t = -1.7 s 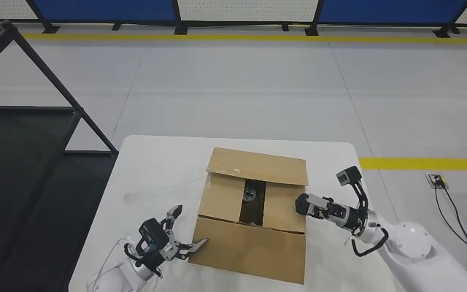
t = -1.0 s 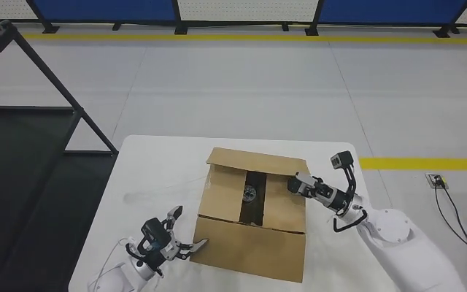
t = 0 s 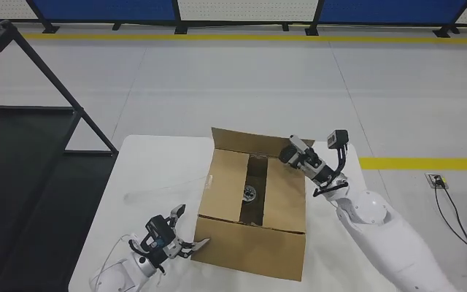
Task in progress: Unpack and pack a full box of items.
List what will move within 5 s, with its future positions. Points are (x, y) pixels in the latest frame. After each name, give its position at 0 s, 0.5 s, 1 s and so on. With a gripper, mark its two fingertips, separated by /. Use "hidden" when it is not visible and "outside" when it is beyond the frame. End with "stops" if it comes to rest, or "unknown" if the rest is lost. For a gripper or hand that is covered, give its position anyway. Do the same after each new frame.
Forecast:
robot's left gripper: (181, 203)/(211, 241) (180, 206)/(210, 245) (183, 207)/(211, 246) (183, 207)/(212, 247) (184, 207)/(213, 246) (154, 192)/(189, 221) (161, 194)/(197, 217) (171, 195)/(206, 221) (175, 197)/(209, 225) (152, 193)/(189, 214) (139, 192)/(178, 211)
robot's right gripper: (293, 136)/(283, 151) (282, 113)/(284, 135) (274, 117)/(282, 139) (270, 121)/(282, 143) (274, 116)/(285, 140) (258, 135)/(263, 149) (257, 167)/(262, 177) (245, 167)/(256, 181) (237, 170)/(249, 185) (237, 161)/(244, 180) (242, 150)/(236, 175)

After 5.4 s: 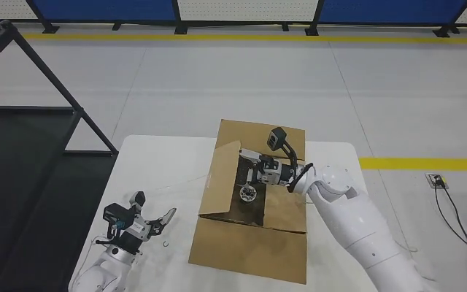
robot's left gripper: (138, 192)/(177, 211) (110, 190)/(153, 204) (90, 193)/(136, 207) (121, 184)/(163, 202) (134, 185)/(174, 201) (133, 189)/(173, 205) (132, 190)/(173, 206) (131, 190)/(173, 206) (132, 190)/(172, 207) (132, 189)/(173, 206) (115, 185)/(161, 203)
robot's right gripper: (242, 150)/(236, 175) (222, 143)/(220, 169) (177, 149)/(192, 168) (163, 158)/(181, 173) (184, 149)/(185, 159) (174, 164)/(195, 174) (174, 166)/(196, 176) (174, 167)/(196, 176) (174, 168)/(197, 178) (176, 159)/(195, 169) (199, 151)/(206, 160)

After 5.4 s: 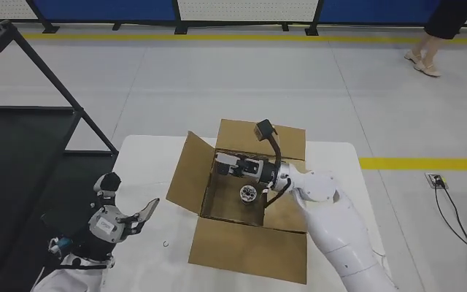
cardboard box: (244, 199) (246, 199) (246, 199) (246, 199) (245, 199) (245, 199) (252, 199) (253, 199) (255, 198) (257, 198) (261, 197)
robot's left gripper: (108, 173)/(160, 202) (191, 148)/(229, 192) (241, 154)/(271, 184) (249, 170)/(276, 185) (260, 183)/(284, 182) (267, 186)/(291, 186) (272, 179)/(294, 181) (280, 177)/(300, 182) (307, 173)/(335, 185) (327, 180)/(360, 192) (328, 170)/(359, 180)
robot's right gripper: (217, 156)/(219, 162) (300, 180)/(279, 170) (338, 197)/(309, 184) (340, 200)/(313, 186) (338, 204)/(313, 191) (339, 209)/(313, 193) (334, 213)/(308, 195) (335, 223)/(309, 202) (344, 247)/(317, 215) (357, 265)/(326, 225) (336, 238)/(325, 212)

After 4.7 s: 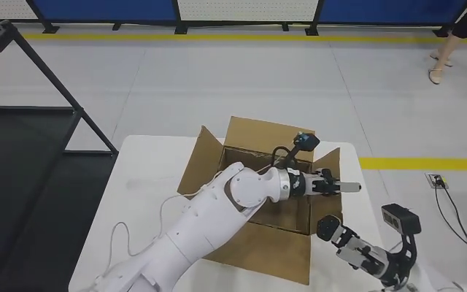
cardboard box: (258, 198) (263, 196) (265, 196) (265, 196) (257, 194) (249, 193) (242, 192) (243, 191) stops
blue spray can: (277, 195) (277, 192) (277, 192) (277, 192) (274, 191) (270, 189) (266, 188) (265, 187) stops
silver cylindrical metal part: hidden (254, 193) (254, 193) (254, 193) (250, 191) (247, 189) (243, 188) stops
robot's left gripper: (329, 177)/(362, 188) (315, 155)/(343, 166) (243, 138)/(264, 172) (225, 141)/(242, 179) (159, 131)/(156, 156) (99, 153)/(77, 172) (81, 166)/(51, 185) (82, 170)/(51, 190) (92, 176)/(61, 194) stops
robot's right gripper: (342, 255)/(319, 221) (337, 227)/(330, 208) (333, 213)/(337, 207) (333, 213)/(337, 207) (326, 210)/(338, 208) (311, 209)/(322, 207) (298, 195)/(312, 197) (288, 200)/(303, 188) (258, 205)/(285, 185) (236, 208)/(266, 181) (241, 189)/(273, 167)

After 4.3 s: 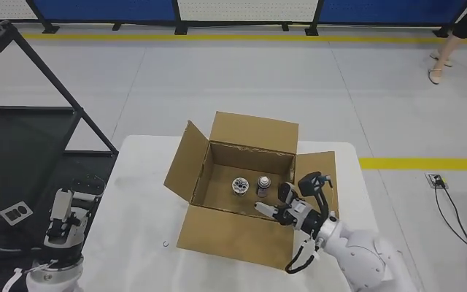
blue spray can: (263, 186) (263, 186) (263, 186) (262, 185) (260, 183) (291, 162) (346, 169) (370, 187) (363, 200) (355, 213) (354, 216)
robot's right gripper: (255, 207)/(281, 186) (235, 194)/(266, 170) (244, 193)/(275, 171) (247, 191)/(276, 173) (253, 181)/(262, 175) (265, 169)/(276, 163) (357, 164)/(372, 165) (365, 190)/(378, 193) (355, 204)/(367, 207) (350, 209)/(367, 212) (353, 191)/(400, 204)

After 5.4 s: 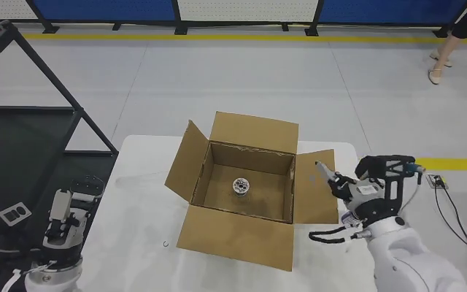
silver cylindrical metal part: (240, 187) (240, 187) (240, 187) (240, 187) (247, 178) (255, 166) (296, 182) (337, 197) (348, 210) (339, 221) (332, 231)
robot's left gripper: (91, 177)/(60, 194) (69, 183)/(33, 203) (62, 187)/(24, 207) stops
robot's right gripper: (314, 164)/(366, 160) (216, 191)/(253, 165) (222, 189)/(257, 172) (225, 191)/(257, 176) (228, 181)/(242, 174) (247, 165)/(264, 157) (336, 156)/(358, 157) (351, 189)/(370, 192) (340, 220)/(357, 216) (331, 227)/(347, 224) (326, 226)/(342, 224)

